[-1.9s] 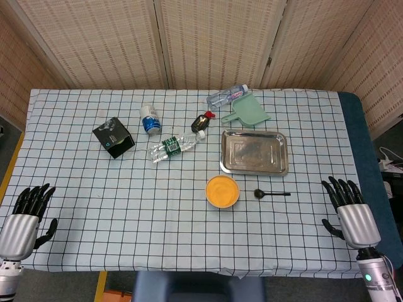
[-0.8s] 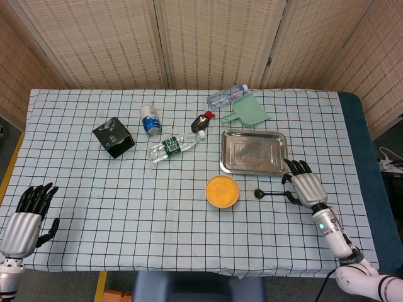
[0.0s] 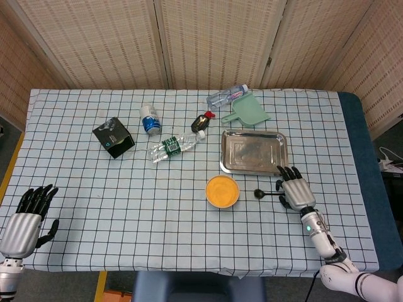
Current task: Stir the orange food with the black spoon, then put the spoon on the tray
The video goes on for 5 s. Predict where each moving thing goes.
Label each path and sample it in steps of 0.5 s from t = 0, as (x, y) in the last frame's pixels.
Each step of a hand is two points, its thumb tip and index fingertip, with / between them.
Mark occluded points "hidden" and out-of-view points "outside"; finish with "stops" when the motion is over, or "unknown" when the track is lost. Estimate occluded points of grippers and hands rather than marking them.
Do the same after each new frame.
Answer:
black spoon: (269, 194) (269, 194) (270, 194) (271, 198) (271, 199) (269, 196) (259, 188) (241, 182) (233, 186) stops
right robot hand: (281, 196)/(278, 190) (280, 198)/(277, 191) (282, 197)/(280, 193) (282, 198)/(280, 194) (281, 198)/(279, 194) (278, 195)/(277, 191) (268, 187)/(267, 183) (250, 181)/(249, 177) (242, 183)/(241, 180) (242, 184)/(240, 180) (245, 185)/(238, 166)

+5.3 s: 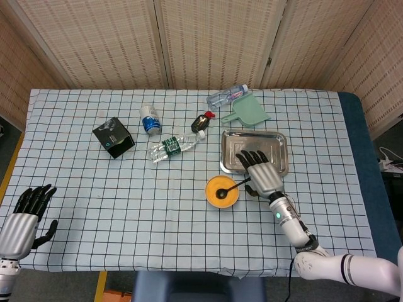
right robot hand: (246, 186)/(237, 155) (263, 189)/(256, 174) (266, 191)/(261, 181) (256, 187)/(251, 178) (249, 182)/(246, 176) (248, 183)/(246, 177) (247, 183)/(245, 178) (247, 183)/(245, 178) (245, 179)/(242, 174) (240, 177)/(237, 172) (247, 179)/(244, 173)

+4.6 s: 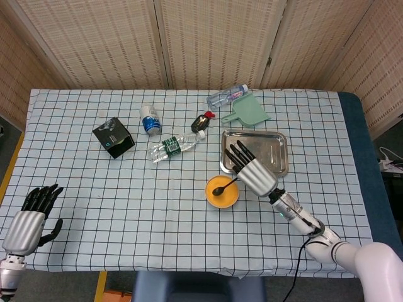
black spoon: (228, 184) (239, 187) (233, 194) (233, 189) (232, 185) (230, 181) (234, 187) (237, 196) (234, 190) (234, 183) (234, 183)
right robot hand: (239, 178)/(236, 172) (249, 180)/(246, 173) (246, 185)/(241, 178) (245, 181)/(240, 175) (243, 178)/(239, 170) (242, 175)/(239, 167) (247, 180)/(244, 173) (251, 189)/(247, 181) (247, 183)/(243, 175) (246, 177)/(242, 169) (247, 176)/(243, 168)

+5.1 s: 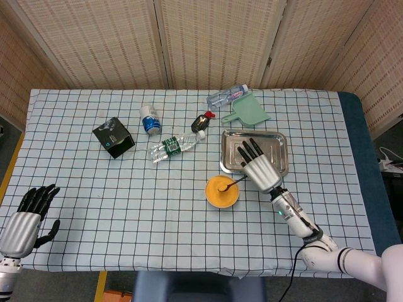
black spoon: (234, 183) (233, 180) (230, 180) (232, 185) (232, 184) (230, 180) (230, 182) (232, 187) (230, 188) (235, 193) (237, 195)
right robot hand: (247, 176)/(244, 169) (247, 173)/(244, 165) (243, 175)/(239, 166) (244, 180)/(240, 171) (245, 178)/(242, 169) (242, 175)/(239, 166) (241, 178)/(238, 169) (244, 183)/(241, 176) (243, 181)/(240, 173) (249, 186)/(245, 177) (252, 188)/(247, 180)

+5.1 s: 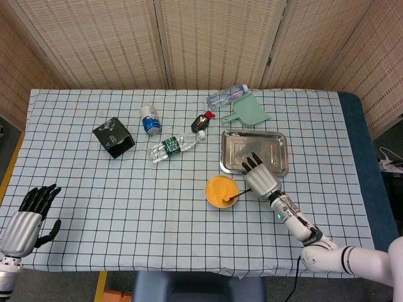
black spoon: (237, 195) (234, 191) (232, 185) (233, 183) (231, 180) (229, 179) (230, 183) (234, 188) (235, 187) (237, 188) (236, 176)
right robot hand: (252, 189)/(247, 180) (246, 184)/(243, 177) (243, 180)/(240, 172) (243, 178)/(240, 171) (241, 174)/(239, 168) (240, 174)/(238, 167) (242, 177)/(239, 170) (249, 183)/(247, 177) (251, 183)/(249, 177) (253, 183)/(250, 177) (254, 172)/(252, 166)

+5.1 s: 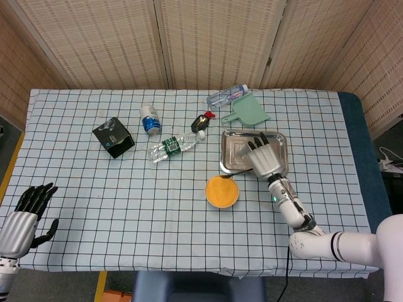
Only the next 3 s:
black spoon: (236, 174) (252, 153) (259, 152) stops
right robot hand: (254, 169)/(252, 163) (268, 150)/(266, 144) (273, 151)/(271, 145) (272, 154)/(270, 140) (276, 161)/(269, 128) (301, 183)/(296, 152) (334, 209)/(335, 177)

